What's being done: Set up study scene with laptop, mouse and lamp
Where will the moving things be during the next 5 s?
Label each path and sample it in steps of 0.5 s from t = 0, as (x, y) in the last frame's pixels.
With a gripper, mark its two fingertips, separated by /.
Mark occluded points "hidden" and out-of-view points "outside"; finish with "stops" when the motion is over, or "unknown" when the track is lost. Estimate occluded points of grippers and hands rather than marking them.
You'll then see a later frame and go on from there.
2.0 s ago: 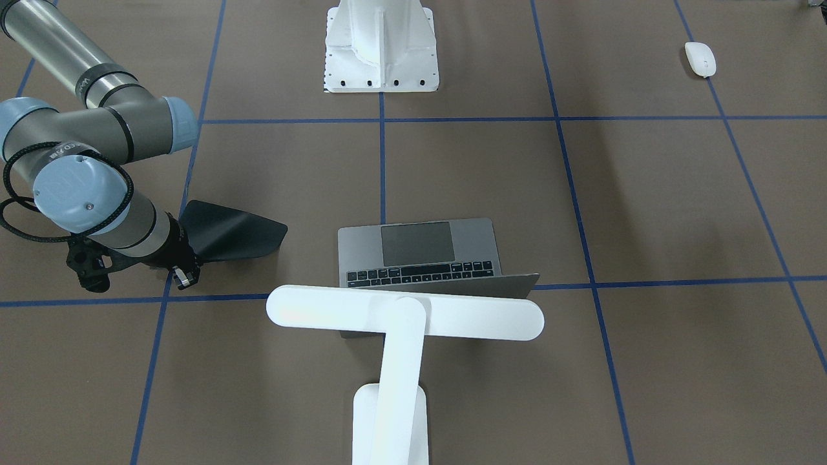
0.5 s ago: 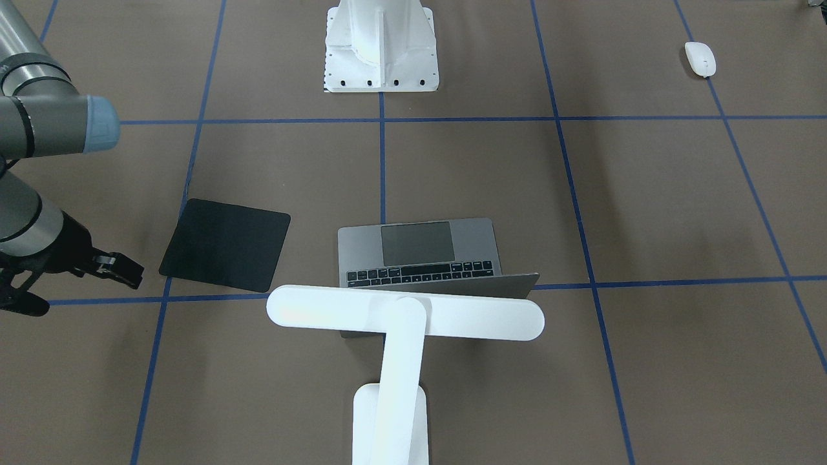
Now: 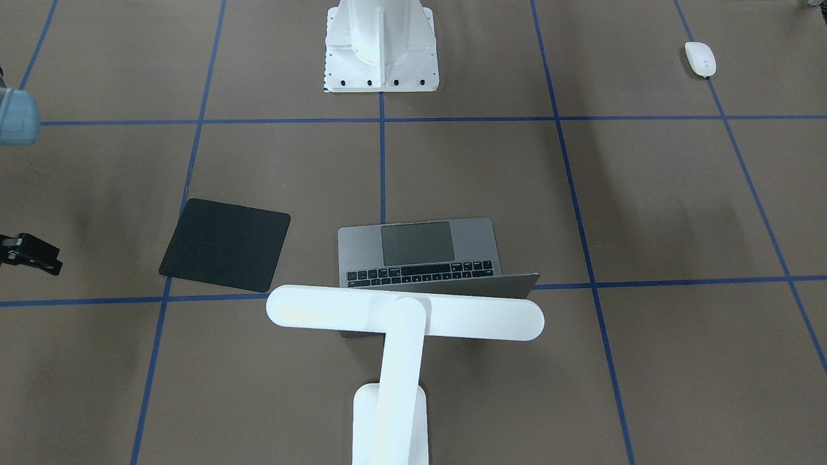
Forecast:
robot's left gripper: outside outside/(815, 65) outside/(813, 48) outside/(805, 32) (825, 24)/(790, 28) (806, 31)/(777, 30) (826, 52)/(794, 53) outside/(819, 74) outside/(800, 55) (815, 31)/(775, 35) (800, 23)/(763, 23)
robot's right gripper: (57, 271)/(2, 268) (37, 264)/outside (33, 261)/outside stops

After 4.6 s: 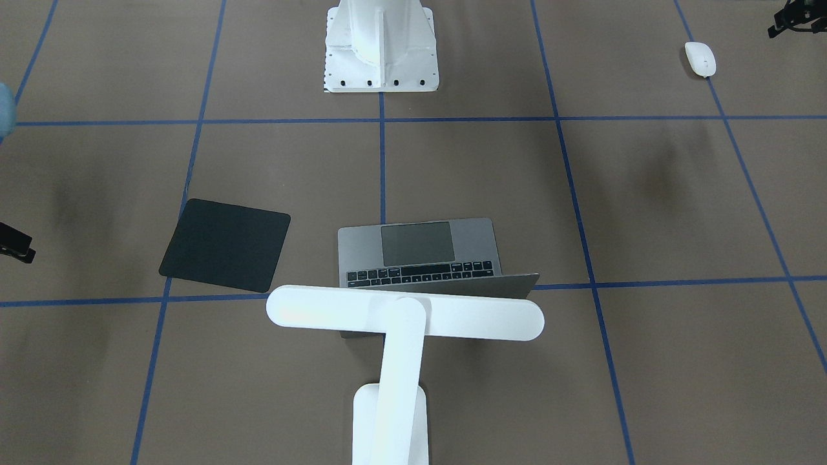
robot's left gripper: (813, 29)/(773, 32) (799, 25)/(762, 23) (782, 48)/(754, 44) (772, 45)/(752, 46) (783, 66)/(758, 69) (775, 80)/(739, 80) (740, 76)/(701, 74) (746, 55)/(707, 55) (738, 47)/(701, 45) (732, 47)/(695, 46) (732, 55)/(695, 55)

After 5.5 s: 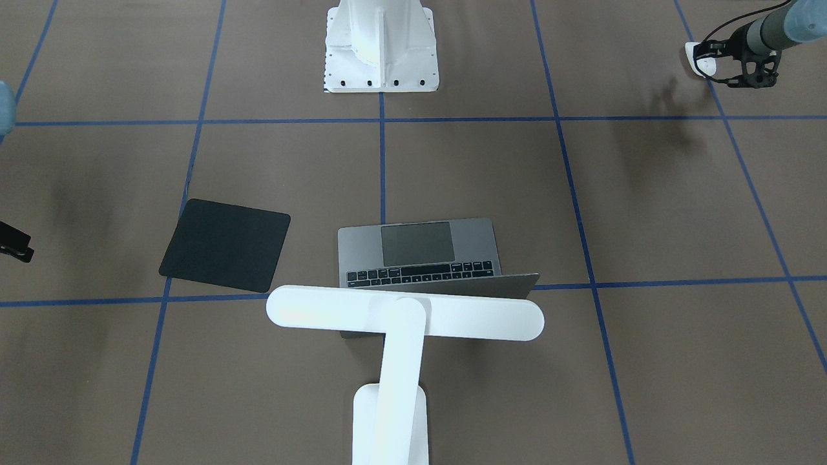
robot's left gripper: (734, 56)/(698, 56) (733, 53)/(697, 53) (736, 54)/(701, 53) (724, 58)/(690, 58) (723, 57)/(689, 57) (720, 57)/(686, 56) (716, 57)/(685, 56) (718, 57)/(687, 56) (715, 57)/(690, 56) (713, 57)/(690, 55) (709, 54)/(687, 52)

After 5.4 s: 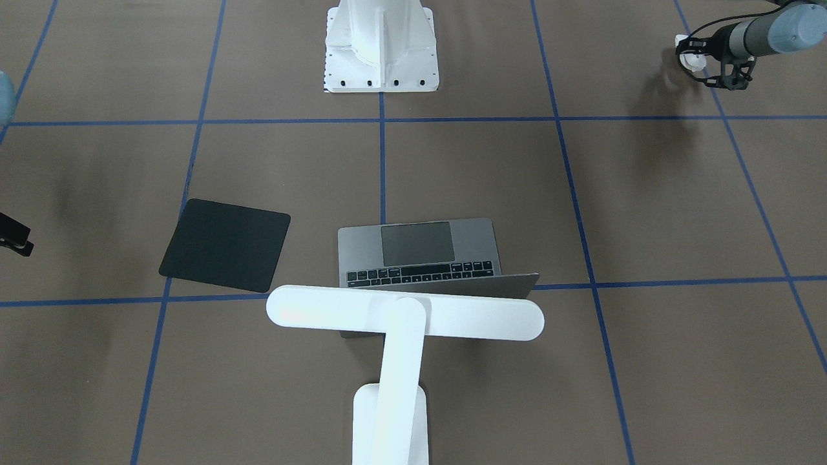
white computer mouse: (691, 53) (673, 51) (654, 54) (635, 59) (617, 69) (599, 80) (578, 94) (549, 115) (521, 137) (488, 152) (453, 164)
robot's left gripper: (700, 52)/(679, 50) (682, 50)/(661, 48) (661, 52)/(641, 51) (644, 60)/(624, 58) (628, 73)/(608, 71) (611, 75)/(590, 73) (587, 96)/(565, 95) (556, 122)/(532, 123) (527, 138)/(501, 139) (502, 142)/(473, 144) (469, 155)/(440, 158)

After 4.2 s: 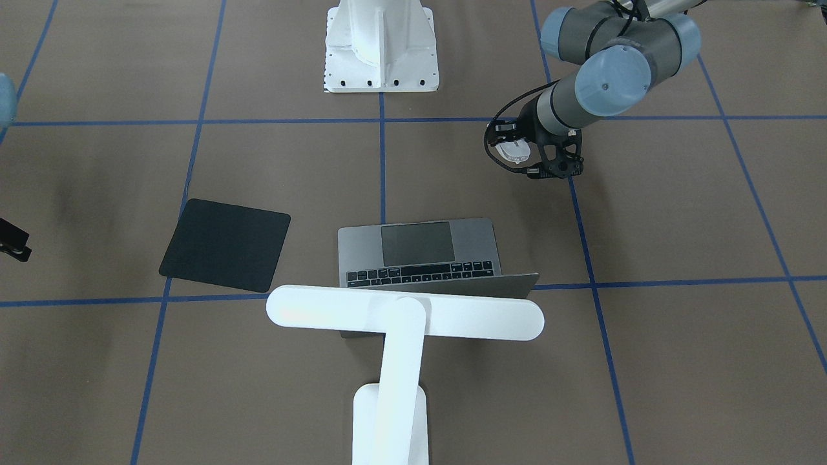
white computer mouse: (512, 143) (477, 156) (442, 168) (406, 179) (366, 186) (326, 194) (293, 199) (267, 200) (253, 197) (241, 197) (245, 218)
robot's left gripper: (520, 140)/(493, 142) (493, 145)/(464, 147) (457, 160)/(427, 164) (416, 168)/(386, 174) (370, 175)/(339, 181) (336, 185)/(305, 192) (312, 193)/(282, 201) (289, 204)/(258, 212) (268, 205)/(237, 213) (256, 197)/(224, 204) (258, 209)/(227, 216)

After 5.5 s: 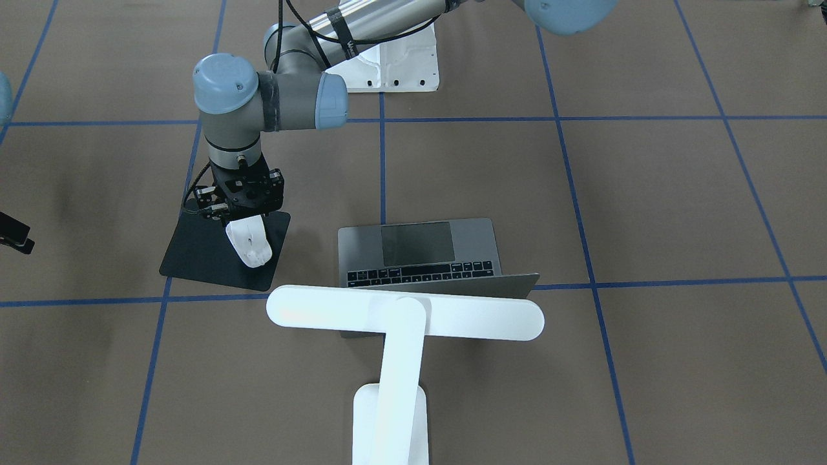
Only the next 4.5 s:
robot's left gripper: (262, 215)/(228, 223) (265, 214)/(223, 225) (263, 211)/(216, 223) (271, 183)/(221, 195) (375, 175)/(326, 179) (524, 200)/(474, 197) (695, 215)/(639, 206) outside/(807, 191) outside outside
robot's right gripper: (30, 249)/outside (30, 249)/outside (31, 250)/outside (30, 251)/outside (30, 252)/outside (25, 252)/outside outside outside outside outside

